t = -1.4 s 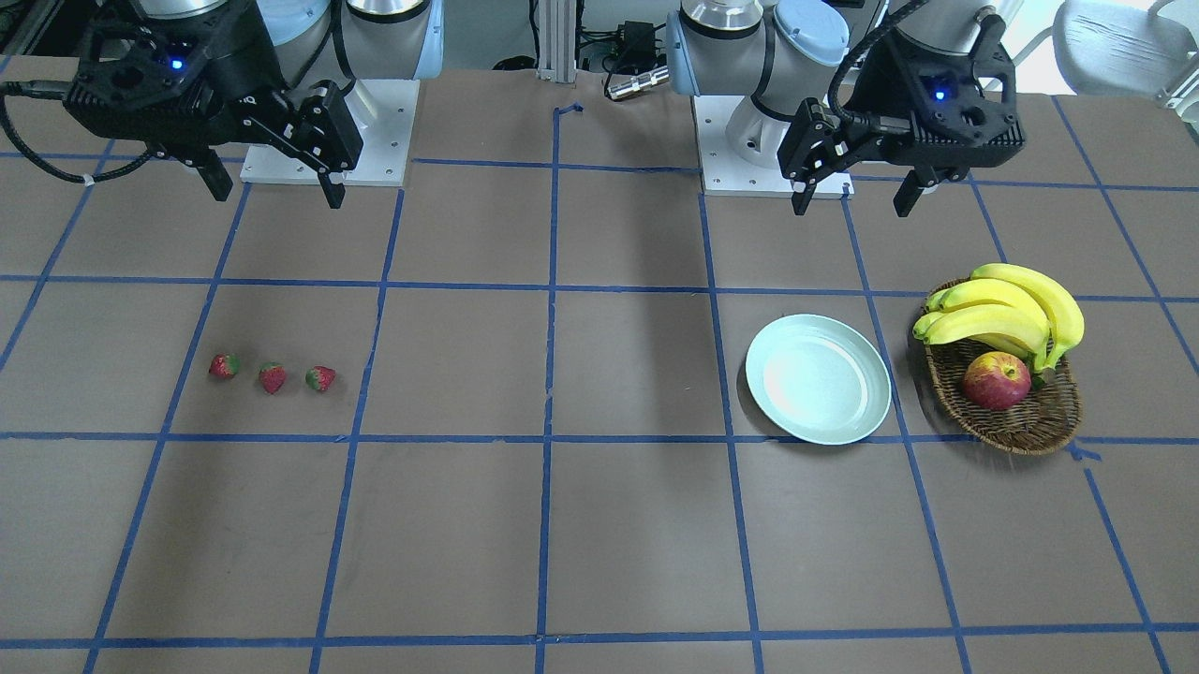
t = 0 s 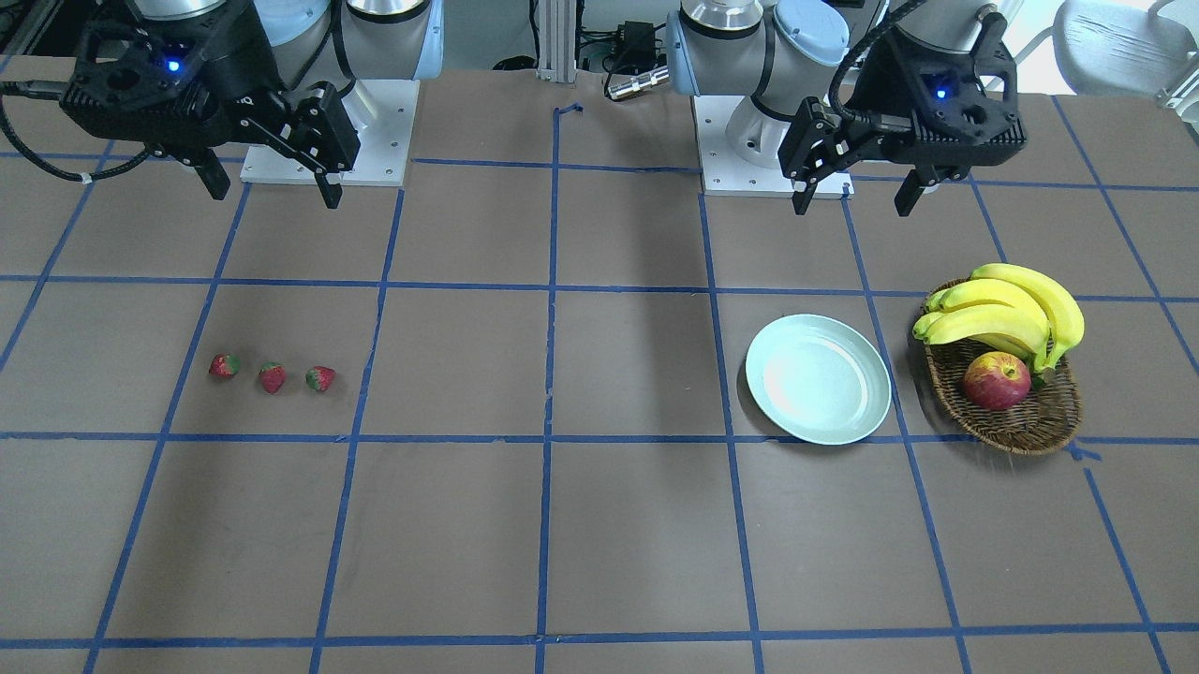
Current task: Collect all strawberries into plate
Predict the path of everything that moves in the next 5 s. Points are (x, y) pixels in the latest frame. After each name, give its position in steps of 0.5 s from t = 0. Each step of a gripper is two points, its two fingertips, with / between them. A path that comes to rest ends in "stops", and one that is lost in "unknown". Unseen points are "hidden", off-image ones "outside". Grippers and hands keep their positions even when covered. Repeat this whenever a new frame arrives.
red strawberry: (320, 378) (320, 378) (320, 378) (320, 378) (320, 378) (322, 378) (324, 378) (360, 379) (410, 379) (460, 380) (573, 381)
robot's right gripper: (333, 202)/(230, 195) (334, 203)/(231, 196) (343, 224)/(247, 216) (337, 282)/(256, 274) (355, 355)/(285, 347) (365, 386)/(305, 378) (354, 382)/(312, 376) (338, 382)/(317, 379) (390, 387)/(369, 383) (516, 384)/(495, 378) (616, 389)/(595, 384)

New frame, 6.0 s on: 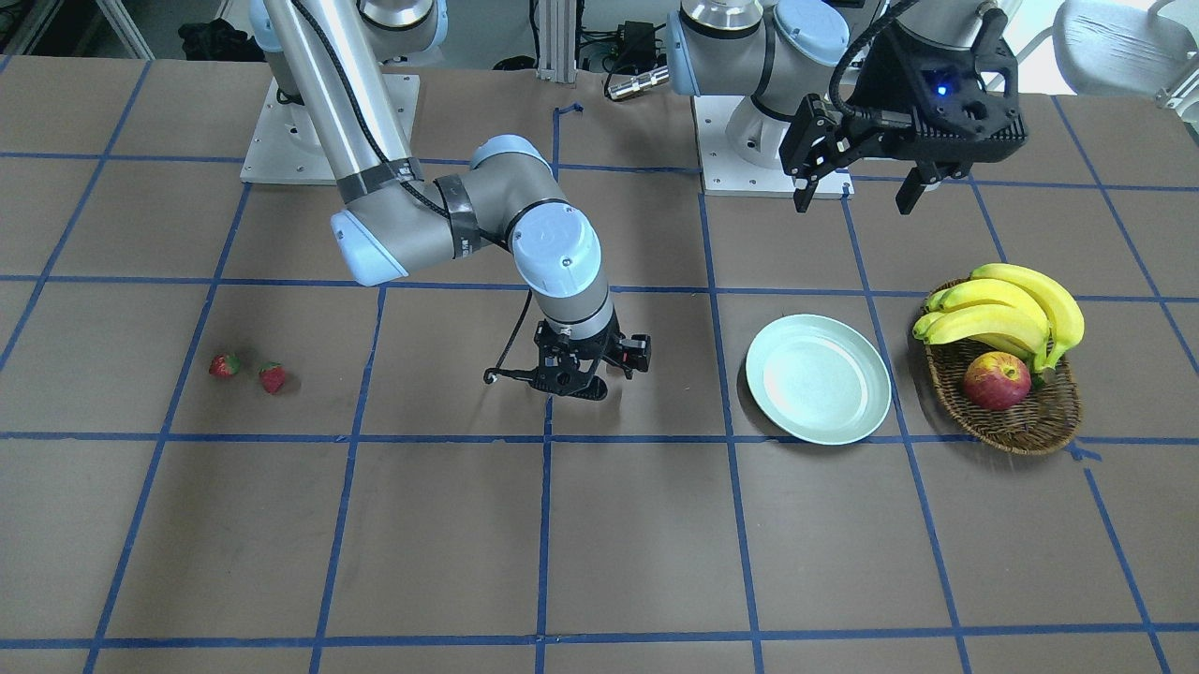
red strawberry: (272, 378) (272, 378) (272, 378) (272, 378) (272, 378) (316, 375) (386, 369) (456, 364) (506, 359) (527, 361) (540, 363)
robot's left gripper: (897, 208)/(803, 208) (896, 209)/(802, 208) (893, 210)/(800, 210) (894, 209)/(801, 209) (890, 215)/(797, 214) (790, 284)/(706, 287) (703, 342)/(634, 349) (671, 354)/(608, 360) (662, 362)/(604, 368) (643, 366)/(606, 369) (634, 366)/(614, 368)
robot's right gripper: (628, 371)/(582, 363) (534, 384)/(467, 370) (405, 393)/(335, 377) (313, 392)/(248, 380) (315, 385)/(258, 376) (299, 382)/(275, 379) (343, 385)/(320, 380) (473, 367)/(452, 362) (526, 358)/(505, 356) (553, 358)/(532, 359) (559, 361)/(539, 361)

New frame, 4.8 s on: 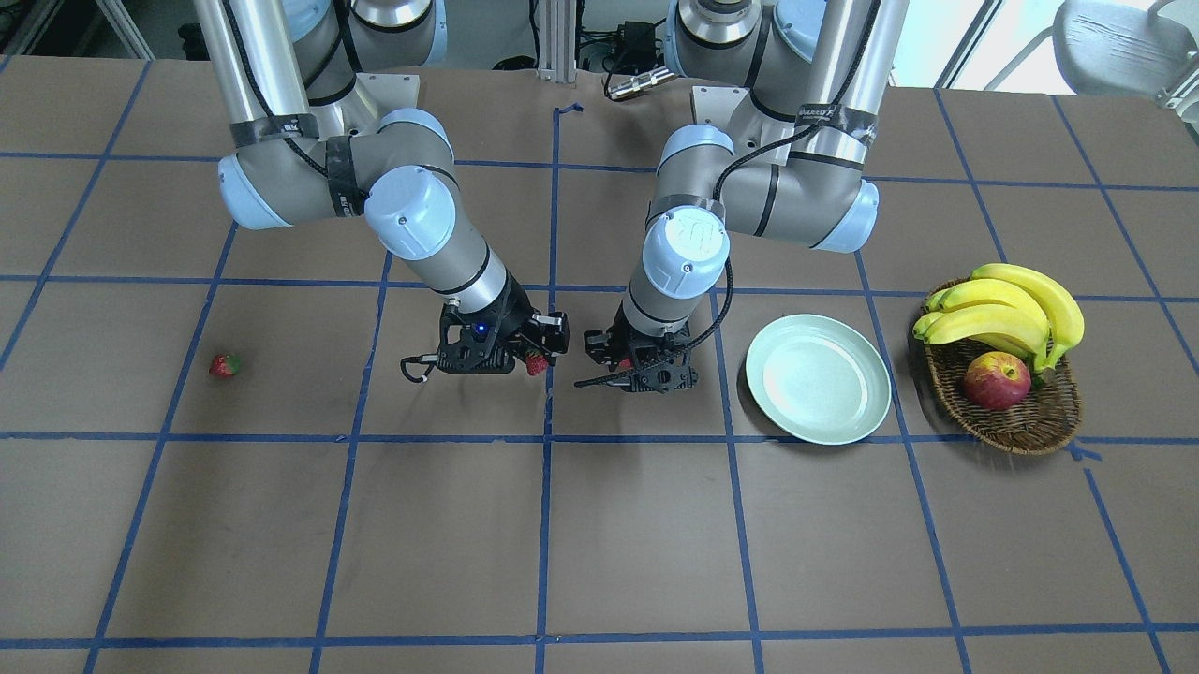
red strawberry: (624, 365) (638, 366) (646, 367) hidden hidden (817, 397) stops
red strawberry: (536, 363) (546, 363) (563, 366) (592, 374) (597, 370) (601, 365) (601, 365) hidden hidden hidden hidden
red strawberry: (225, 367) (225, 367) (225, 367) (225, 367) (225, 367) (225, 367) hidden hidden hidden (225, 367) (280, 369)
robot's left gripper: (634, 365)/(613, 367) (637, 367)/(616, 368) (700, 375)/(679, 374) (808, 383)/(786, 382) (825, 389)/(804, 388) (835, 380)/(778, 378) (722, 362)/(652, 367) (652, 363)/(589, 376) (632, 359)/(574, 373) (625, 366)/(579, 376) (615, 370)/(593, 373)
robot's right gripper: (558, 360)/(538, 361) (560, 360)/(540, 361) (585, 362)/(565, 364) (610, 368)/(590, 369) (618, 368)/(561, 371) (504, 382)/(442, 375) (362, 385)/(294, 376) (255, 372)/(189, 364) (252, 374)/(195, 369) (252, 374)/(211, 371) (247, 372)/(222, 371)

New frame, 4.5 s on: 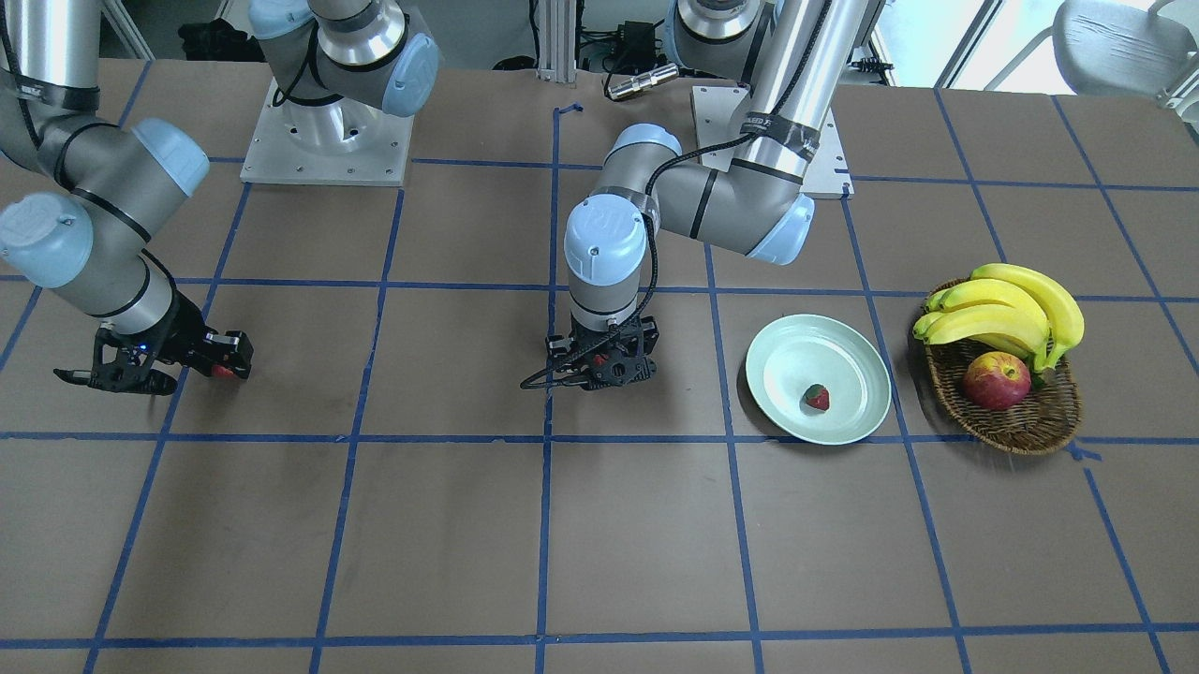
red strawberry: (225, 367) (280, 369) (336, 371) (408, 374) (527, 378) (607, 382) (614, 386) hidden hidden hidden hidden
robot's left gripper: (624, 366)/(579, 376) (615, 370)/(593, 373) (690, 385)/(666, 386) (812, 391)/(788, 387) (847, 395)/(825, 389) (857, 398)/(825, 390) (895, 406)/(832, 394) (840, 397)/(779, 389) (719, 389)/(658, 388) (659, 396)/(601, 399) (638, 394)/(583, 395)
robot's right gripper: (252, 374)/(211, 371) (247, 372)/(222, 371) (295, 378)/(269, 374) (433, 376)/(408, 371) (562, 375)/(537, 372) (625, 389)/(600, 386) (618, 380)/(575, 375) (521, 340)/(448, 334) (434, 258)/(348, 254) (418, 218)/(320, 216) (353, 244)/(243, 239)

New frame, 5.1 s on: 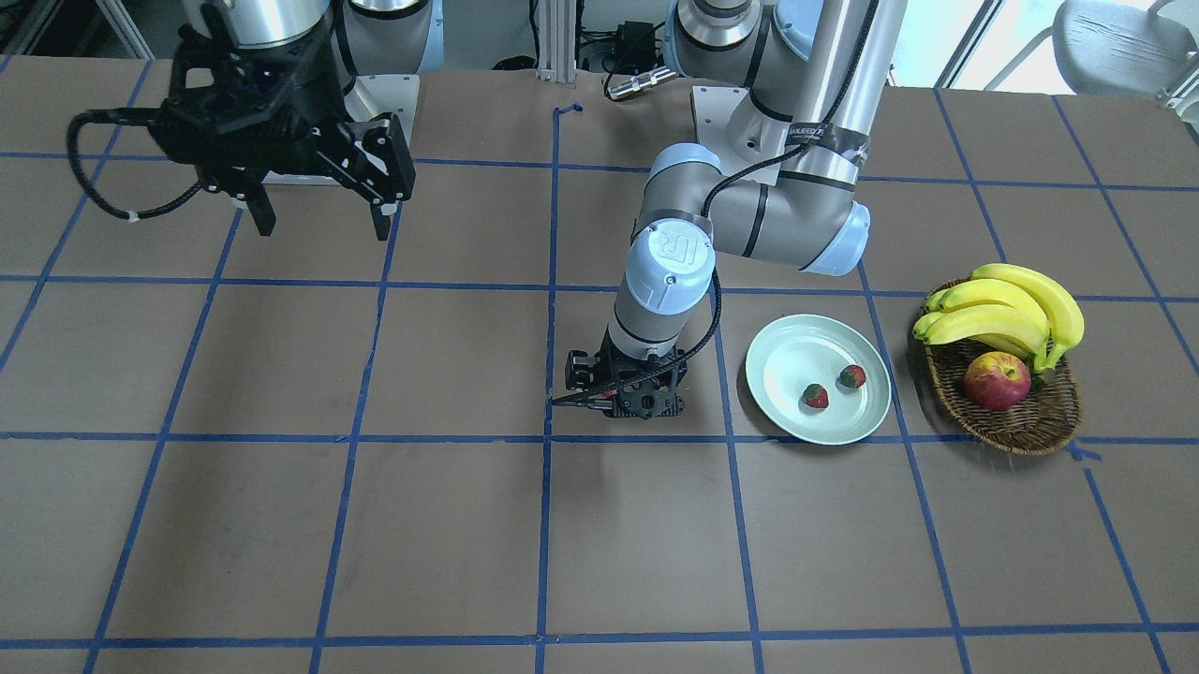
red strawberry: (817, 397) (817, 397) (817, 397) hidden hidden hidden hidden (830, 425) stops
red strawberry: hidden hidden hidden hidden (761, 394) (776, 400) (792, 407) stops
robot's left gripper: (637, 394)/(583, 395) (623, 393)/(592, 394) (621, 393)/(595, 393) (653, 405)/(626, 403) (790, 402)/(761, 399) (869, 383)/(842, 380) (862, 380)/(804, 379) (838, 310)/(756, 312) (843, 235)/(747, 235) (904, 241)/(806, 242) (905, 229)/(809, 226)
robot's right gripper: (350, 245)/(240, 241) (361, 259)/(257, 259) (364, 255)/(260, 255) (366, 253)/(262, 255) (365, 247)/(261, 251) (366, 237)/(262, 241) (367, 222)/(265, 226) stops

